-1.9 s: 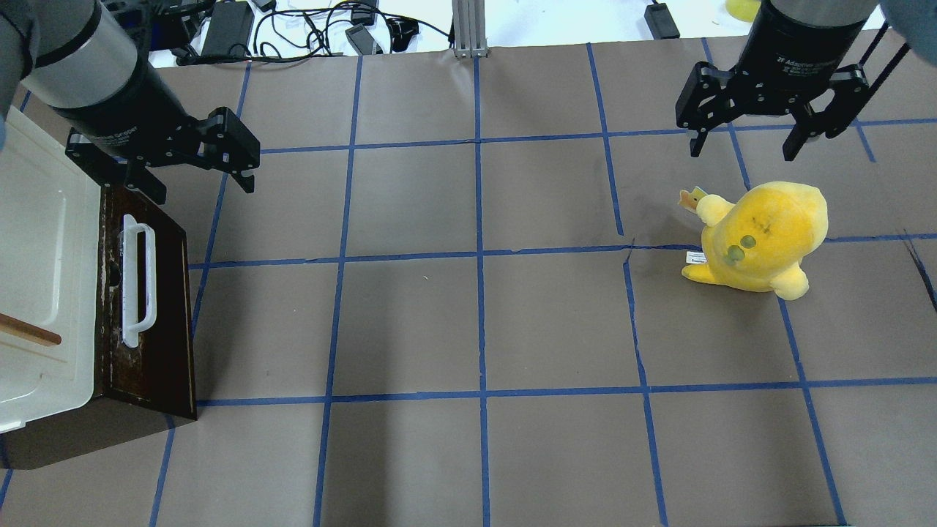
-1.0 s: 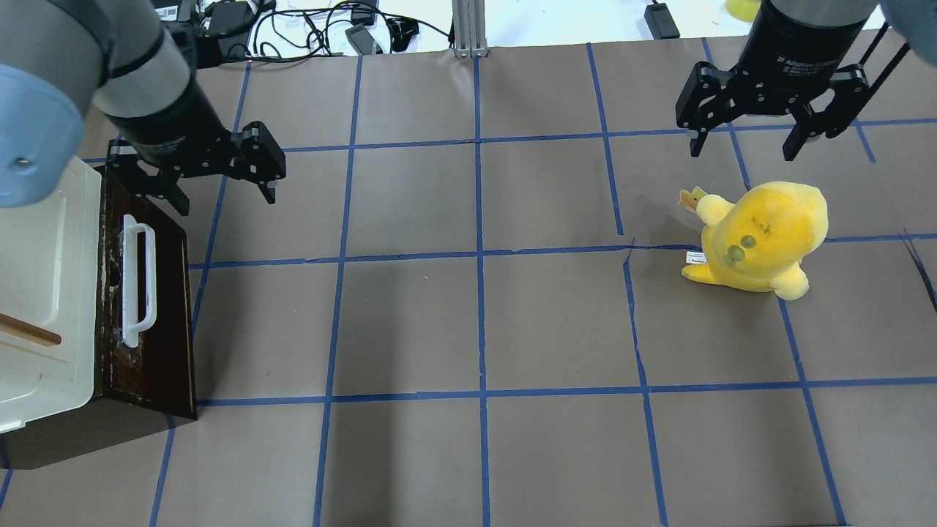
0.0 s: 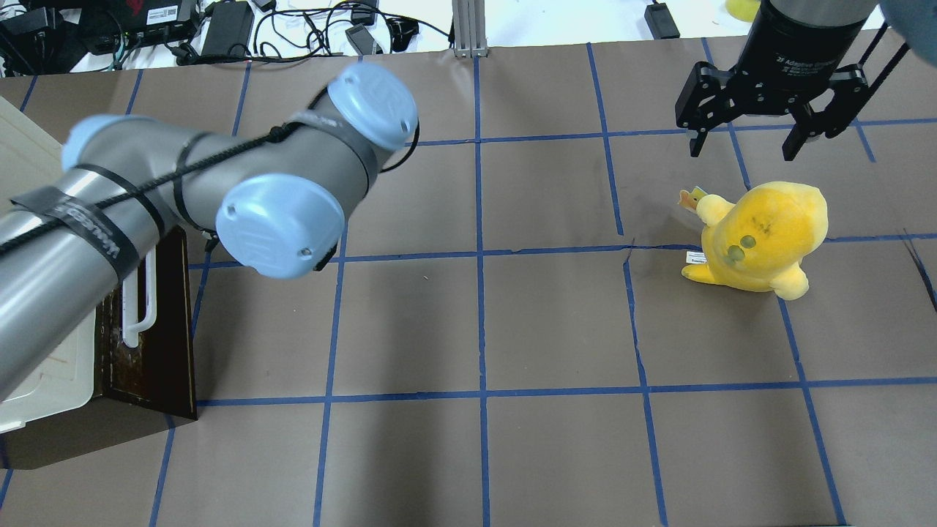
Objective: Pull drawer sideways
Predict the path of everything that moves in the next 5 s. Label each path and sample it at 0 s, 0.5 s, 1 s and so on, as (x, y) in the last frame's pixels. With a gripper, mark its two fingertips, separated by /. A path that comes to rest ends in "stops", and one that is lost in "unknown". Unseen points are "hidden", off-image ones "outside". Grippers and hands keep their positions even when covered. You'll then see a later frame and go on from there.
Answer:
robot's left gripper: (213, 247)/(281, 269) (181, 256)/(239, 288) (145, 252)/(199, 288) (103, 244)/(161, 276) (119, 252)/(173, 279) (135, 251)/(180, 278) (130, 244)/(175, 277) (128, 241)/(170, 276) (128, 244)/(169, 278) (127, 252)/(167, 284) (118, 261)/(156, 288)

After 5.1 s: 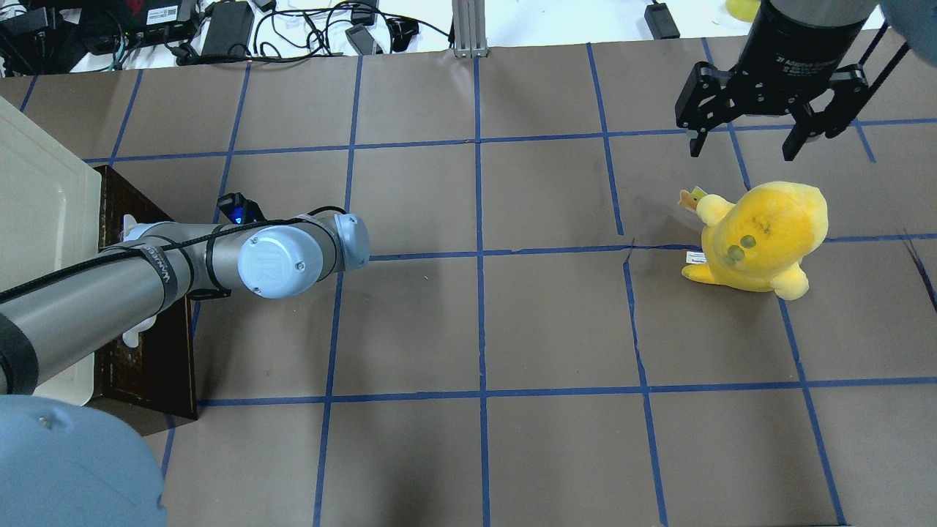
dark wooden drawer with white handle: (108, 291) (108, 291) (108, 291) (108, 291) (109, 291) (114, 289) (123, 288) (132, 286) (143, 284) (152, 282) (156, 282)
robot's left gripper: (118, 262)/(155, 287) (123, 268)/(149, 285) (130, 269)/(142, 278) (132, 271)/(141, 277) (134, 272)/(142, 278) (140, 265)/(149, 271) (152, 260)/(161, 266) (162, 262)/(170, 268) (179, 257)/(188, 263) (192, 258)/(200, 264) (197, 256)/(206, 262)

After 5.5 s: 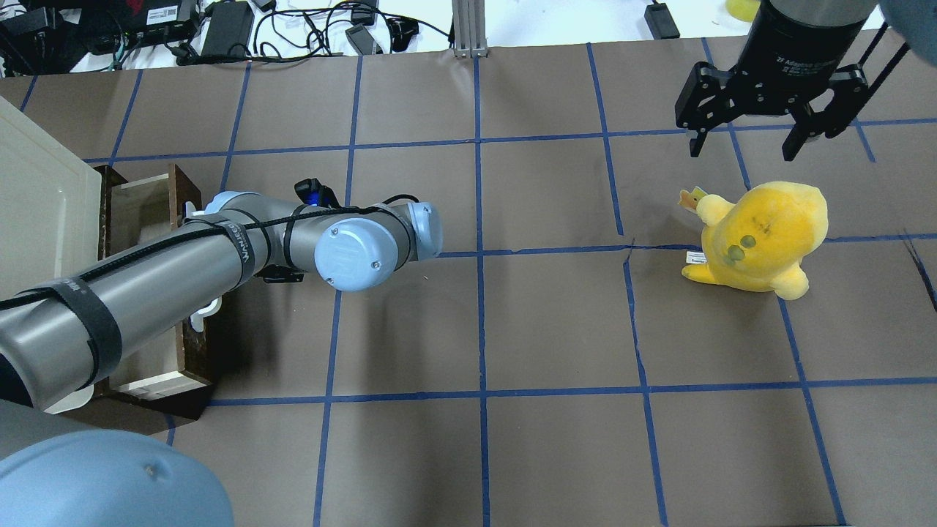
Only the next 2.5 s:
robot's left gripper: (202, 249)/(223, 265) (220, 239)/(263, 268) (279, 233)/(341, 254) (294, 182)/(372, 201) (233, 152)/(314, 169) (194, 156)/(276, 161)

